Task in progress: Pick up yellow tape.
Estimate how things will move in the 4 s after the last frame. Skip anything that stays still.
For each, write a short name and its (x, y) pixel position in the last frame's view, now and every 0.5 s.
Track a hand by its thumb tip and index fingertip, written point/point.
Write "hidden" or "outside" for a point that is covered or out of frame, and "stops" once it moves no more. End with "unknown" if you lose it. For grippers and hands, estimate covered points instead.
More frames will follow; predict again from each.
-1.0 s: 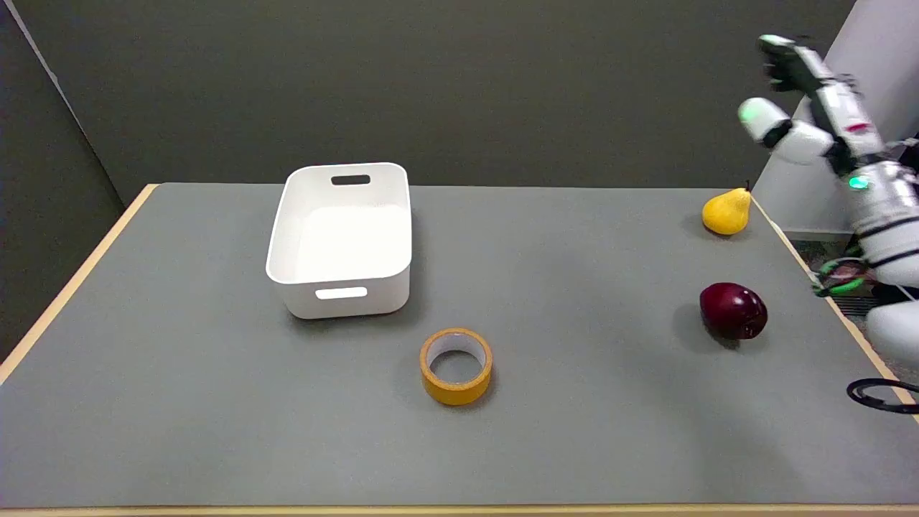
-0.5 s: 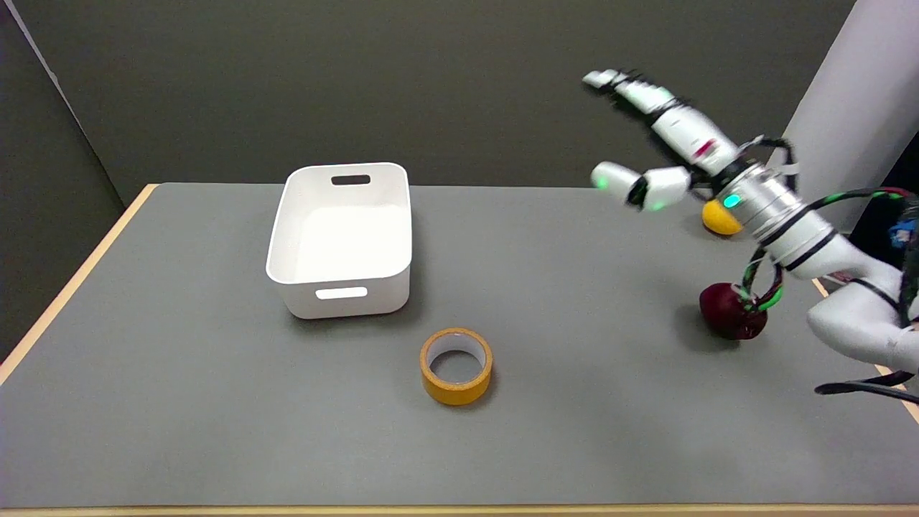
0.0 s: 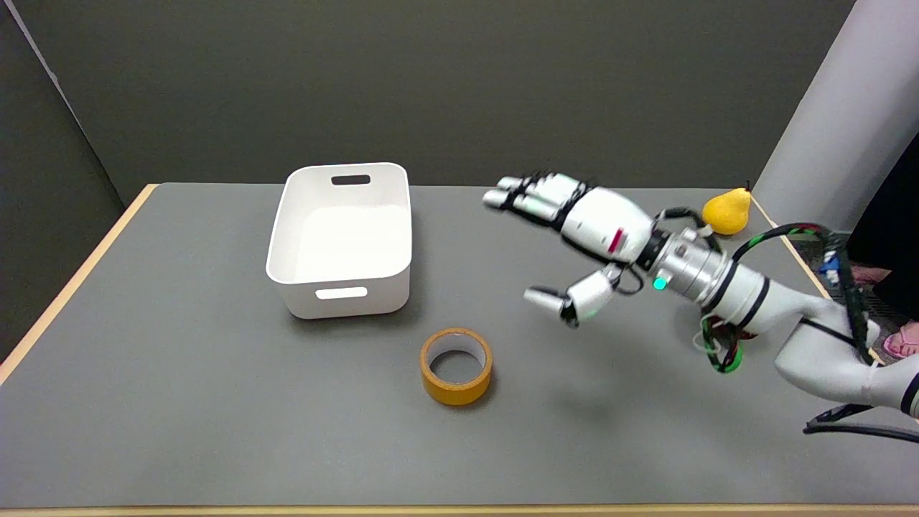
white five-fingered robot hand: (527, 294)/(485, 198) (500, 338)/(447, 246) (472, 382)/(408, 293) (445, 425)/(369, 340) (435, 409)/(368, 325) (445, 407)/(381, 325) (455, 401)/(396, 327) (463, 402)/(419, 337) (465, 414)/(434, 337)

